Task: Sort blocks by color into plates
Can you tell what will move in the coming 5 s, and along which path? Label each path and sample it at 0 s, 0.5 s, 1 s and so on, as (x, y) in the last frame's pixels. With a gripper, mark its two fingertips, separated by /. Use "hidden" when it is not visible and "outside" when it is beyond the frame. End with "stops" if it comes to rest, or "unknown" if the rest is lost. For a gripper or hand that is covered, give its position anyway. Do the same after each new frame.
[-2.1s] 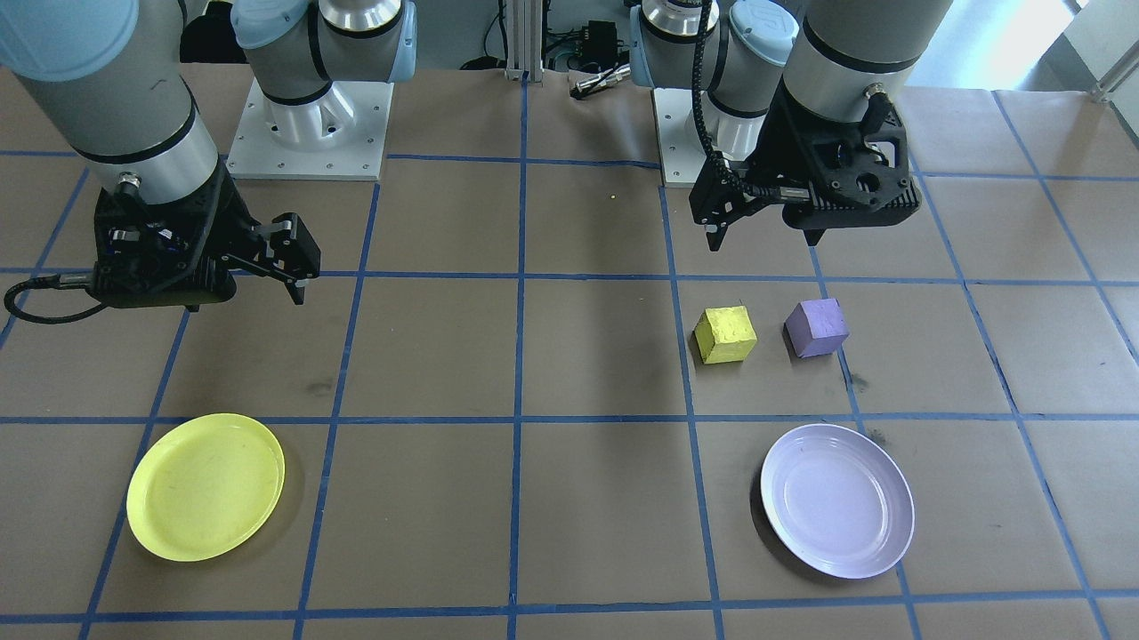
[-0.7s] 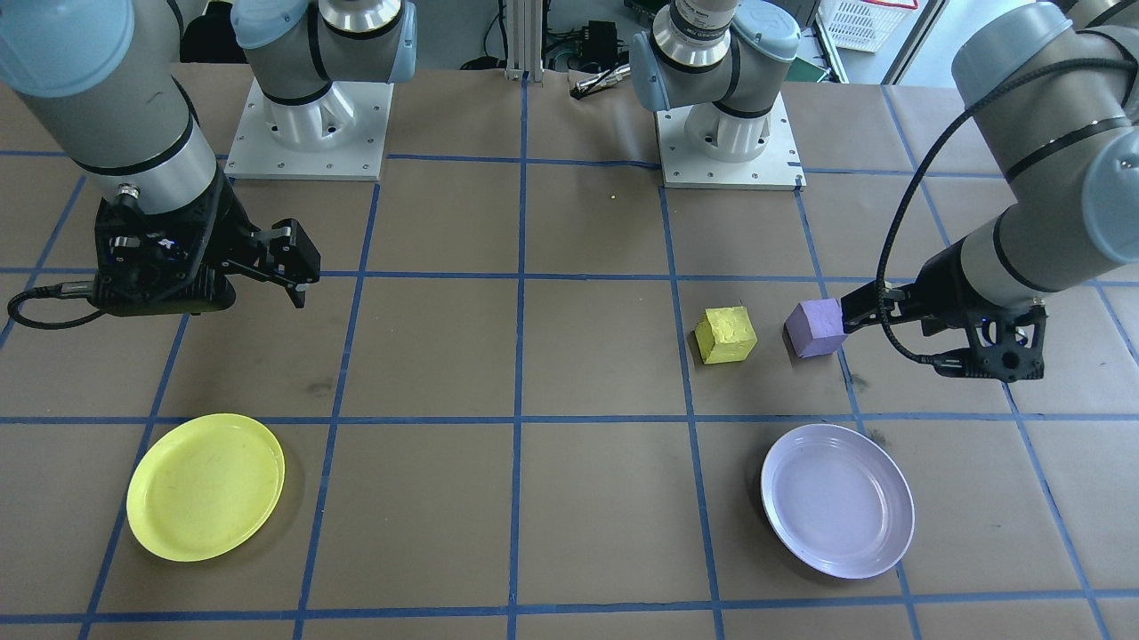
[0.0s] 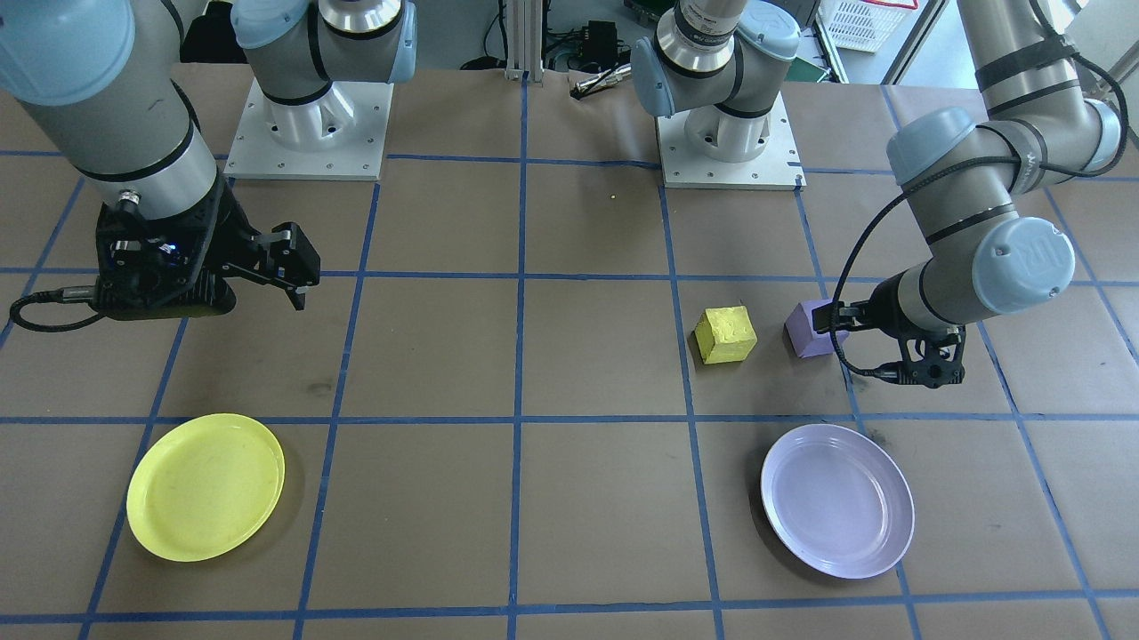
purple block: (817, 327) (817, 327) (817, 327) (817, 327) (817, 326) (816, 322) (815, 319) (851, 329) (866, 422) (865, 470) (857, 491)
left gripper: (299, 309)/(194, 313) (299, 309)/(194, 313) (299, 309)/(194, 313) (297, 310)/(192, 314) (295, 312)/(190, 315) (293, 313)/(189, 317) (292, 315)/(187, 318) (292, 315)/(187, 318) (283, 317)/(178, 321) (277, 319)/(172, 322) (274, 319)/(169, 323)
right gripper: (815, 327)/(895, 331) (806, 329)/(885, 331) (797, 330)/(874, 331) (792, 332)/(866, 331) (790, 330)/(860, 329) (794, 324)/(855, 325) (799, 317)/(850, 321) (835, 328)/(887, 331) (848, 419)/(903, 425) (838, 447)/(905, 454) (819, 438)/(902, 445)

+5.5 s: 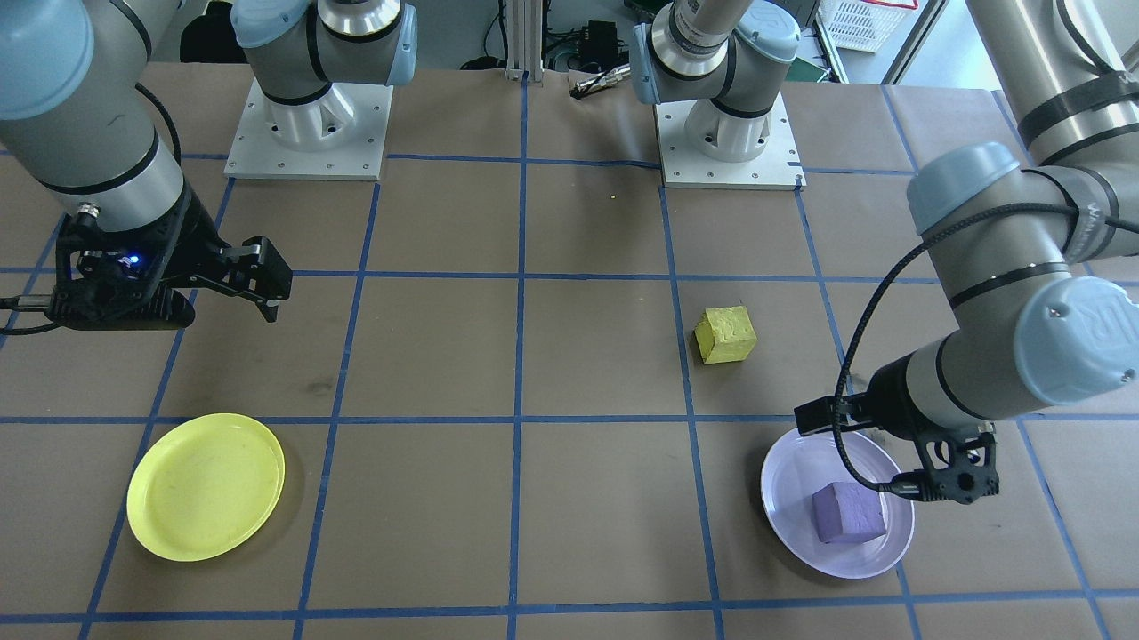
yellow block: (724, 334) (724, 334) (724, 334) (724, 334) (716, 335) (633, 319) (549, 303) (509, 305) (495, 318) (482, 331) (481, 332)
left gripper: (271, 320)/(165, 324) (271, 319)/(165, 323) (271, 318)/(166, 322) (273, 318)/(168, 322) (276, 318)/(171, 322) (275, 318)/(170, 322) (274, 318)/(169, 322) (272, 320)/(168, 323) (270, 322)/(166, 326) (267, 325)/(164, 329) (292, 324)/(191, 327)
right gripper: (799, 428)/(899, 436) (741, 372)/(831, 373) (698, 333)/(780, 329) (693, 334)/(768, 331) (691, 331)/(748, 331) (606, 314)/(664, 316) (521, 298)/(580, 301) (480, 295)/(549, 298) (465, 300)/(549, 304) (449, 305)/(550, 309) (563, 324)/(660, 330)

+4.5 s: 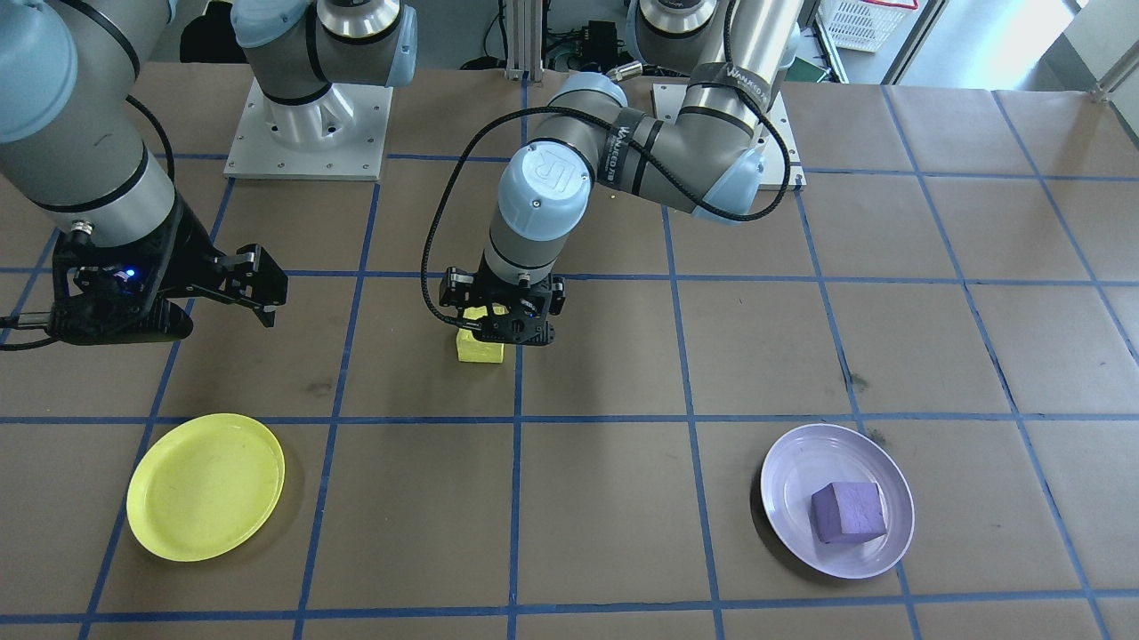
yellow block: (481, 332) (481, 332) (481, 332) (481, 332) (481, 332) (481, 332) (479, 333) (470, 339) (460, 345) (430, 360) (305, 417)
left gripper: (267, 325)/(164, 329) (295, 324)/(194, 327) (373, 323)/(271, 325) (451, 322)/(348, 323) (506, 323)/(405, 323) (514, 328)/(420, 328) (520, 333)/(432, 333) (507, 337)/(427, 337) (493, 341)/(422, 341) (460, 355)/(396, 355) (335, 410)/(271, 411)
right gripper: (448, 306)/(550, 309) (571, 325)/(667, 330) (630, 294)/(729, 301) (689, 264)/(792, 272) (731, 242)/(836, 251) (736, 237)/(842, 247) (740, 231)/(847, 241) (740, 213)/(847, 223) (740, 195)/(847, 205) (740, 180)/(847, 190) (739, 180)/(846, 190)

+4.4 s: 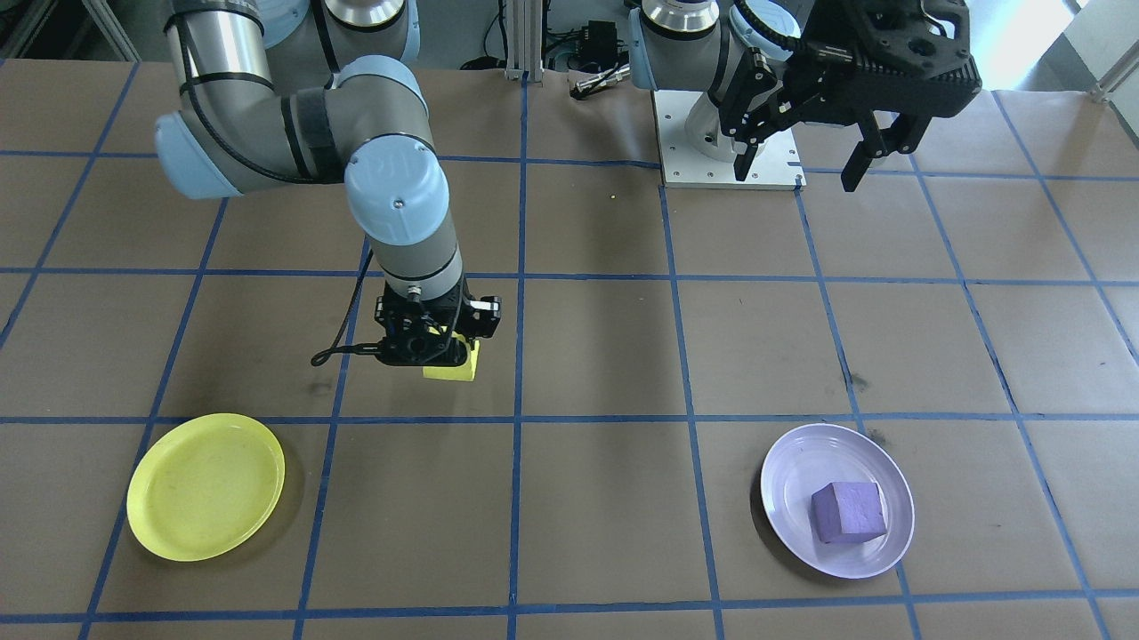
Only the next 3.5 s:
yellow block: (452, 350) (327, 407) (206, 462) (208, 471) (199, 500) stops
left gripper: (482, 345)/(418, 345) (357, 400)/(293, 401) (237, 454)/(173, 455) (240, 460)/(171, 462) (229, 454)/(123, 459) (223, 368)/(119, 367) (249, 302)/(145, 301) (296, 249)/(191, 251)

